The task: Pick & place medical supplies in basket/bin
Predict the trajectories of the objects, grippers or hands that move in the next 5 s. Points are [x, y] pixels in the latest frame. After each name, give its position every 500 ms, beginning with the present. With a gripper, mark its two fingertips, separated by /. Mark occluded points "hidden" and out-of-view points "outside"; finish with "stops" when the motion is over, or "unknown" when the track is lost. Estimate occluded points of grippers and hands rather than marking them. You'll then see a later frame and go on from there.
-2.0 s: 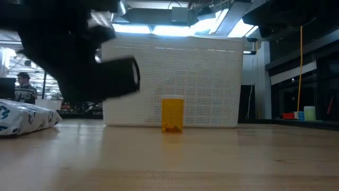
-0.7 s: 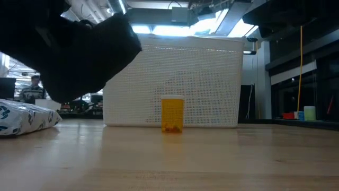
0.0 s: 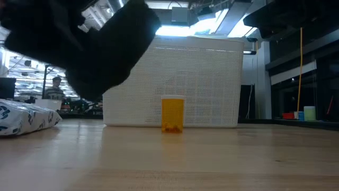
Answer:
black fabric brace: [112, 51] [107, 25] [105, 2] [123, 7] [133, 29] hidden hidden hidden hidden hidden hidden
robot's left gripper: [115, 80]/[103, 77] [125, 21]/[120, 15] [117, 2]/outside [133, 21]/[134, 19] [135, 33]/[136, 32] [139, 45]/[139, 44] [142, 65]/[142, 66] [140, 84]/[140, 85] [140, 88]/[139, 90] [139, 87]/[138, 90] [139, 73]/[137, 76]
robot's right gripper: [248, 24]/[248, 24] [245, 23]/[245, 23] [230, 35]/[230, 35] [220, 46]/[220, 46] stops

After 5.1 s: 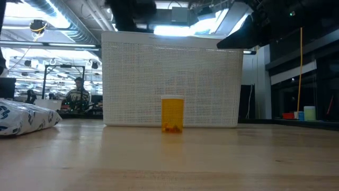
robot's left gripper: [139, 66]/[138, 69] [137, 30]/[136, 29] [123, 19]/[122, 17] [107, 24]/[104, 23] [98, 49]/[95, 48] [94, 44]/[94, 44] [81, 41]/[81, 41] [76, 40]/[76, 40] [79, 36]/[79, 36] [81, 45]/[81, 45] [83, 48]/[83, 48]
robot's right gripper: [219, 49]/[219, 49] [219, 49]/[219, 49] [219, 49]/[219, 49] [219, 48]/[219, 48] [217, 44]/[217, 44] [217, 44]/[217, 44] [219, 37]/[219, 38] [219, 44]/[219, 45] [217, 66]/[217, 66] [218, 89]/[218, 90] [200, 98]/[205, 100]

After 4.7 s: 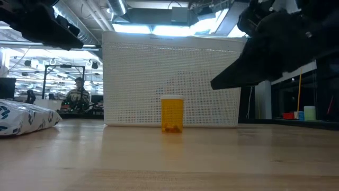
orange pill bottle with white cap: [172, 114] [172, 114] [171, 114] [168, 114] [167, 113] [166, 113] [166, 113] [163, 97] [162, 63] [161, 35] [156, 15]
robot's right gripper: [213, 90]/[214, 92] [195, 100]/[202, 102] [175, 109]/[185, 107] [162, 108]/[175, 107] [160, 109]/[172, 109] [159, 110]/[171, 110] [161, 110]/[169, 110] [155, 96]/[163, 98] [157, 57]/[165, 63] [162, 32]/[168, 42] outside

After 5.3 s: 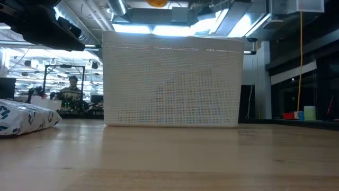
orange pill bottle with white cap: [158, 1] [169, 10] [172, 33] hidden [149, 70] [148, 73] [148, 74] [147, 75] hidden hidden hidden
robot's right gripper: outside [167, 0]/[171, 8] [171, 30]/[175, 36] [163, 42]/[167, 46] [148, 57]/[152, 62] [145, 72]/[149, 76] [145, 74]/[148, 79] [144, 75]/[147, 80] [147, 78]/[150, 84] [145, 67]/[148, 74] [147, 34]/[149, 37]

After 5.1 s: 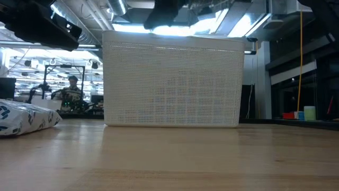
robot's left gripper: [78, 46]/[77, 46] [72, 45]/[72, 45] [48, 33]/[47, 33] [39, 46]/[39, 46] outside outside outside outside outside outside outside
robot's right gripper: [147, 28]/[147, 30] [152, 7]/[152, 7] [156, 2]/[156, 2] outside [192, 2]/[192, 3] outside outside [203, 4]/[202, 5] stops

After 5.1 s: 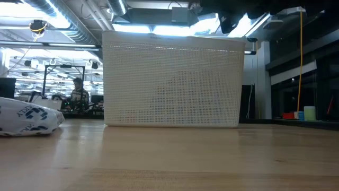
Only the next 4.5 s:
white package with blue logos: [16, 117] [19, 111] [25, 109] [64, 109] [102, 108] [106, 117] stops
robot's left gripper: outside outside outside [60, 86]/[60, 86] [130, 88]/[130, 88] [124, 93]/[117, 99] [86, 47]/[68, 50] [37, 86]/[21, 95] [45, 109]/[31, 119] [58, 110]/[46, 119]
robot's right gripper: [203, 6]/[203, 6] [203, 6]/[203, 7] [203, 6]/[203, 7] [203, 6]/[203, 7] [203, 6]/[203, 6] [203, 6]/[203, 6] [206, 3]/[206, 4] [208, 0]/[207, 1] [208, 1]/[207, 1] [208, 4]/[208, 5]

